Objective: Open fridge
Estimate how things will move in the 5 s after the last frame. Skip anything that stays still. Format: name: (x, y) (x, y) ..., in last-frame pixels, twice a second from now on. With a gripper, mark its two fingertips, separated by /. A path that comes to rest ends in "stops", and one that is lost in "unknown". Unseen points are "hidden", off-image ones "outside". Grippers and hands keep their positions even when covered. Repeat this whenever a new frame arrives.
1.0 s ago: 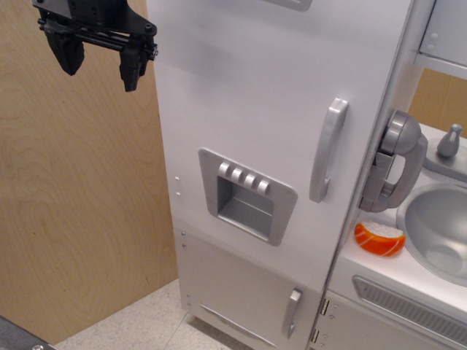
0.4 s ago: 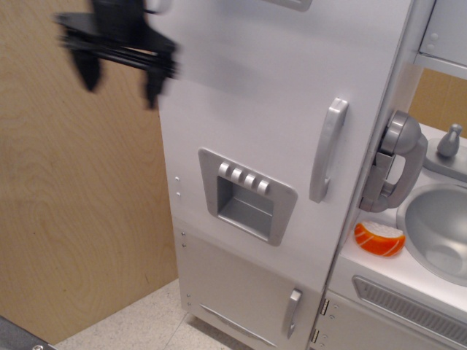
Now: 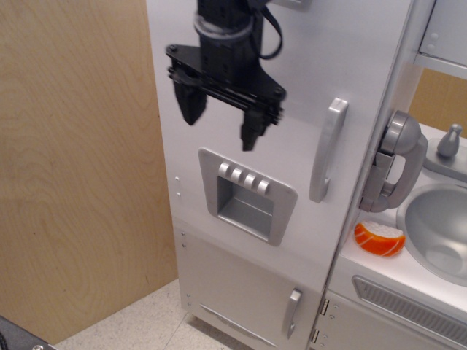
white fridge door with dispenser: (264, 125) (264, 125) (264, 125) (264, 125) (264, 125) (249, 133) (233, 140) (233, 140) (233, 140) (233, 140) (215, 145)
black robot gripper: (190, 124)/(247, 150) (266, 146)/(324, 175) (286, 134)/(343, 156) (297, 132)/(337, 149) (314, 139)/(335, 147) (263, 159)/(293, 173) (204, 171)/(250, 195) (232, 207)/(291, 250) (323, 203)/(382, 250) (326, 178)/(385, 222) (281, 177)/(338, 223)

